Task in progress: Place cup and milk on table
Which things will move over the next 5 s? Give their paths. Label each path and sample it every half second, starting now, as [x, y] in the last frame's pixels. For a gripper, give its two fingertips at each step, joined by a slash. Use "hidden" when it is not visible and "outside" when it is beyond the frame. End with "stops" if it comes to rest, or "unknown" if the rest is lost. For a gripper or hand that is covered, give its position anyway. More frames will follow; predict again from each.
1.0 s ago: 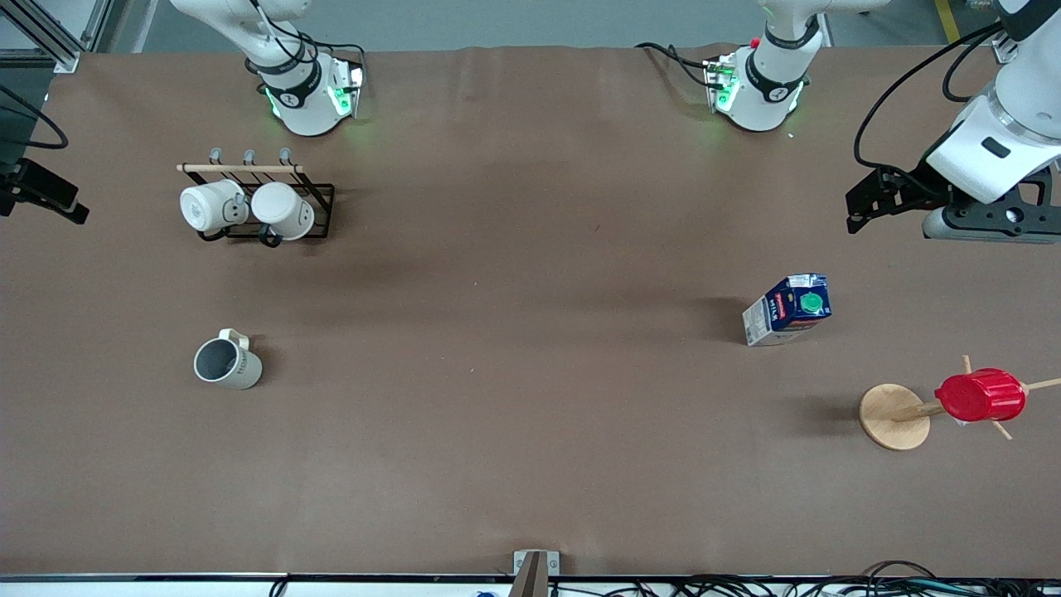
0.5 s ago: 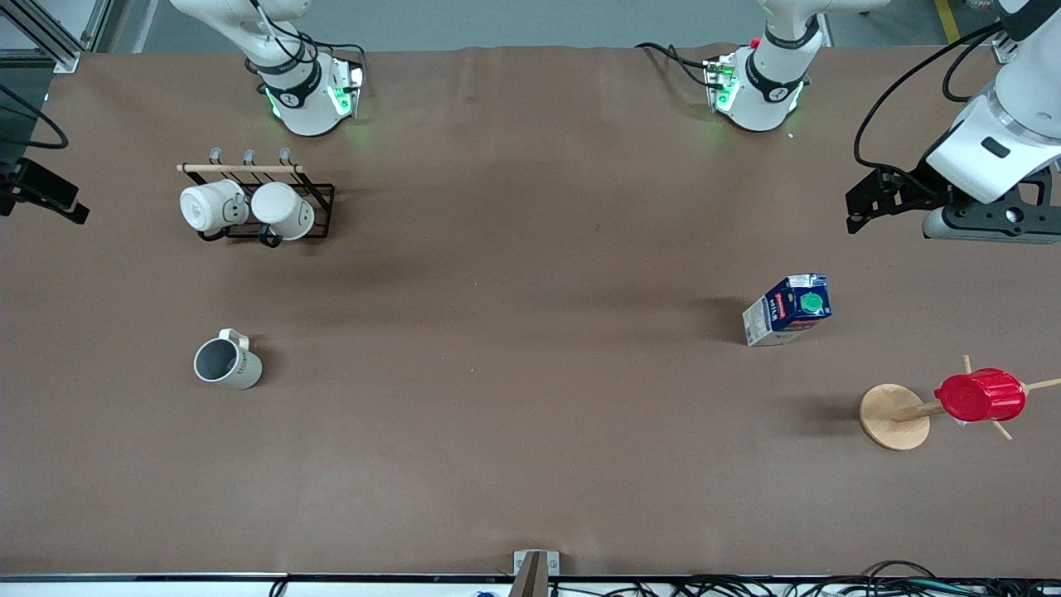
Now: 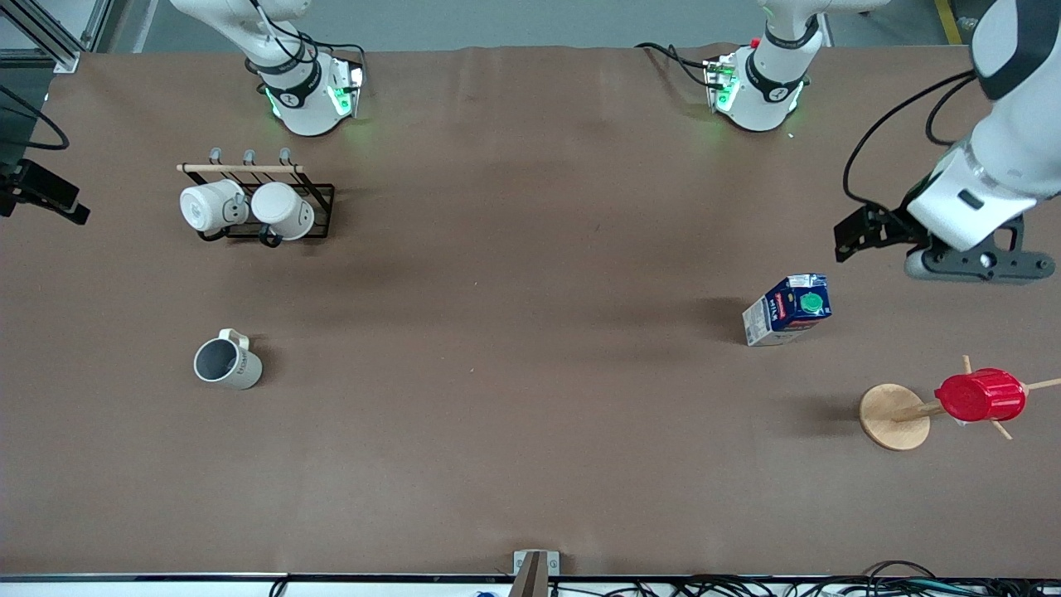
grey mug: [227, 360] [227, 360] [227, 360] [227, 360] [227, 361] [230, 364] [273, 357] [375, 338] [476, 318] [535, 308] [535, 310]
blue milk carton: [787, 308] [787, 308] [787, 308] [787, 308] [787, 309] [783, 312] [765, 314] [702, 308] [639, 302] [601, 299] [599, 301]
robot's left gripper: [841, 257]/[906, 261] [805, 315]/[862, 317] [787, 311]/[839, 313] [786, 309]/[836, 310] [787, 312]/[832, 313] [790, 317]/[827, 318] [784, 320]/[820, 320] [718, 309]/[756, 313] [620, 293]/[657, 298] [596, 290]/[631, 294] [597, 298]/[632, 304]
robot's right gripper: [16, 211]/[84, 219] [86, 306]/[145, 310] [137, 361]/[187, 360] [171, 377]/[216, 376] [191, 374]/[219, 373] [206, 372]/[208, 372] [262, 373]/[264, 372] [417, 341]/[419, 341] [507, 311]/[509, 311] [520, 316]/[522, 315] [507, 319]/[536, 314]

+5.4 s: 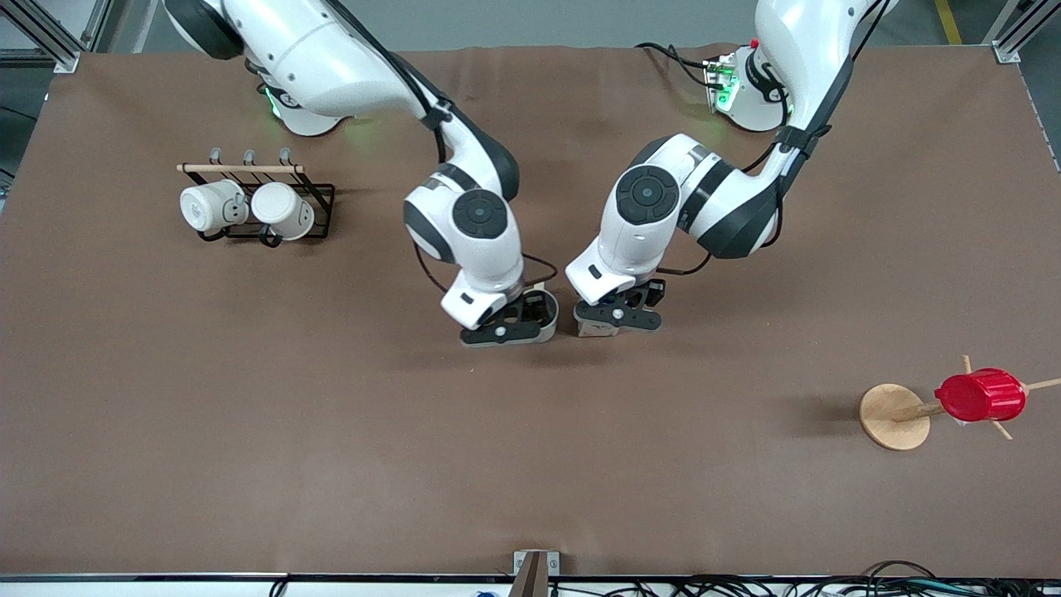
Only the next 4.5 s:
robot's left gripper: [595, 299]/[630, 305] [581, 298]/[617, 305] [574, 299]/[623, 308] [617, 273]/[676, 277] [732, 253]/[797, 256] [771, 248]/[838, 250] [798, 248]/[866, 251] [828, 245]/[897, 253] [859, 220]/[929, 226] unknown
robot's right gripper: [485, 329]/[532, 324] [332, 344]/[389, 352] [136, 312]/[196, 330] [21, 231]/[89, 244] [36, 230]/[104, 241] [42, 226]/[110, 236] [50, 228]/[117, 236] stops

